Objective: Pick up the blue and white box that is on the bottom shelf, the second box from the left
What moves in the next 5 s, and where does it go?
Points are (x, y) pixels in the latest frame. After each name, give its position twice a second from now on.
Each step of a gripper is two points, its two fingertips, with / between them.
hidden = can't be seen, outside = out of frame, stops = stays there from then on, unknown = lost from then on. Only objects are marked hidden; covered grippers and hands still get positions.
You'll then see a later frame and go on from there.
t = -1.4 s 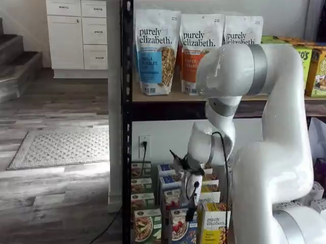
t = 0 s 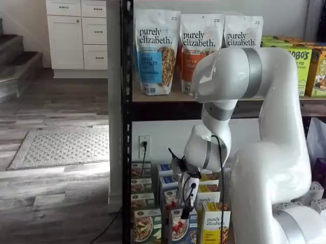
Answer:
robot gripper: (184, 219)/(184, 212) (185, 220)/(184, 213) (186, 220)/(185, 213) (186, 221)/(185, 214) (186, 222)/(185, 215) (186, 223)/(185, 217) (186, 226)/(184, 219) (184, 227)/(183, 220) (181, 228)/(181, 221) stops

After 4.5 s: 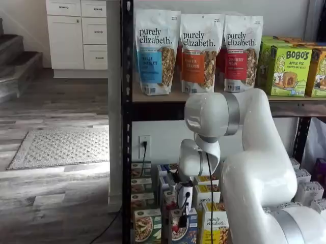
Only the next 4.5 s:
blue and white Flax Plus box: (182, 234) (182, 234) (183, 235) (184, 238) (185, 239) (186, 240) (187, 241) (189, 235) (192, 225) (198, 214)
robot gripper: (182, 227)/(181, 221) (182, 227)/(181, 222) (182, 228)/(181, 223) (184, 230)/(182, 225) (185, 231)/(183, 226) (186, 231)/(184, 226) (187, 231)/(185, 226) (188, 223)/(187, 219) (191, 211)/(189, 207) (197, 199)/(194, 195)

